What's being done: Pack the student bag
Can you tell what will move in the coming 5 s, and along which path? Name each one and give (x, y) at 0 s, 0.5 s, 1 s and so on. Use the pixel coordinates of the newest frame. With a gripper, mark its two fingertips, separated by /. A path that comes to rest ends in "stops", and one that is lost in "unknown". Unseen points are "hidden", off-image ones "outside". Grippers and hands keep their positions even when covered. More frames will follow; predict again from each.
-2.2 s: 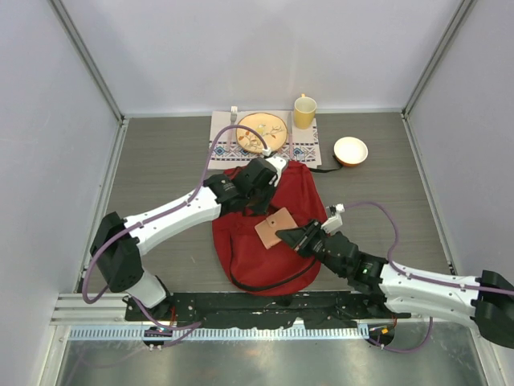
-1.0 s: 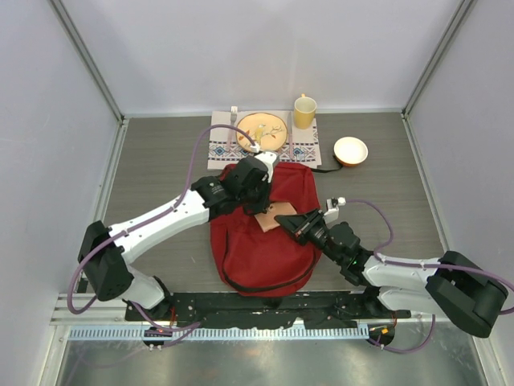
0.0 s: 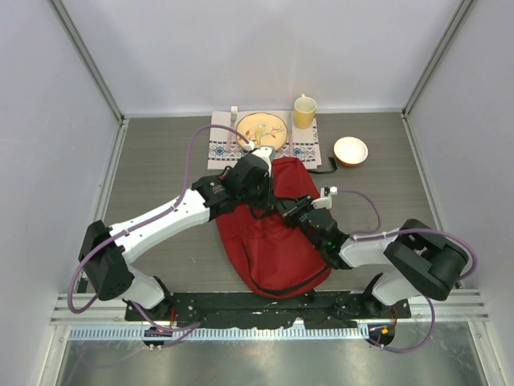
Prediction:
robot's left gripper: (277, 202)/(277, 202) (274, 203)/(274, 203) (270, 204)/(271, 204) (267, 217)/(274, 218) (254, 216)/(273, 222) (260, 225)/(269, 230) (265, 229)/(266, 229) (264, 203)/(277, 209) (285, 216)/(296, 218) (283, 216)/(297, 220) (274, 209)/(289, 212)
robot's right gripper: (272, 198)/(273, 199) (270, 197)/(274, 203) (287, 205)/(295, 212) (310, 208)/(318, 215) (311, 213)/(319, 220) (310, 215)/(318, 221) (308, 216)/(317, 223) (303, 212)/(312, 217) (316, 210)/(325, 216) stops

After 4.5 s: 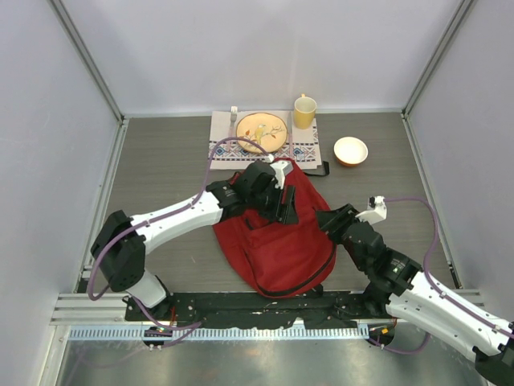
robot's left gripper: (284, 216)/(298, 220) (273, 209)/(288, 212) (281, 224)/(295, 227) (260, 198)/(280, 202) (220, 215)/(242, 213) (219, 203)/(228, 200) (217, 205)/(233, 197) (223, 230)/(234, 220) (230, 223)/(237, 215) (236, 223)/(238, 221) (238, 219)/(238, 219)
robot's right gripper: (317, 212)/(325, 218) (317, 212)/(326, 218) (316, 213)/(325, 219) (315, 214)/(323, 220) (300, 215)/(309, 219) (297, 216)/(306, 220) (287, 210)/(295, 212) (277, 212)/(286, 213) (266, 216)/(275, 216) (250, 214)/(259, 212) (243, 224)/(253, 221)

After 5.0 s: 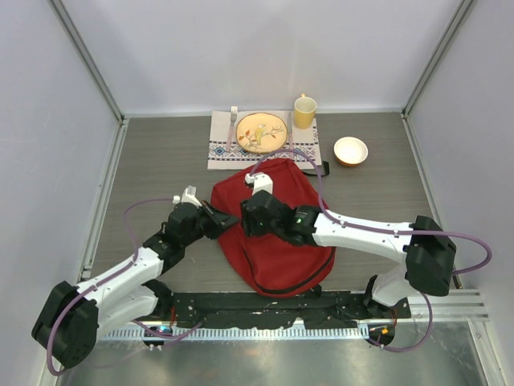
robot's left gripper: (238, 219)/(238, 219) (239, 217)/(239, 217) (240, 217)/(240, 217) (240, 217)/(240, 217) (240, 217)/(240, 217) (239, 217)/(239, 217) (235, 218)/(245, 211) (240, 233)/(253, 225) (245, 231)/(252, 225) (243, 224)/(243, 224) (227, 226)/(227, 226)
robot's right gripper: (243, 224)/(254, 220) (242, 219)/(253, 215) (244, 220)/(249, 218) (249, 217)/(249, 217) (260, 211)/(260, 211) (270, 208)/(270, 208) (270, 209)/(270, 209) (271, 210)/(271, 210) (271, 210)/(271, 210) (276, 207)/(276, 207) (295, 204)/(295, 204)

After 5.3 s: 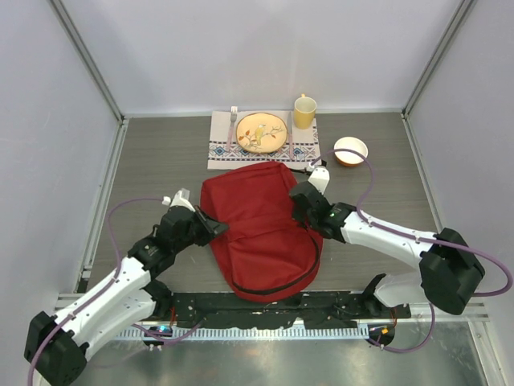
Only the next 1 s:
robot's left gripper: (226, 226)/(226, 226) (227, 203)/(229, 201) (190, 207)/(212, 195)
robot's right gripper: (298, 205)/(298, 205) (302, 204)/(302, 204) (310, 190)/(334, 198)

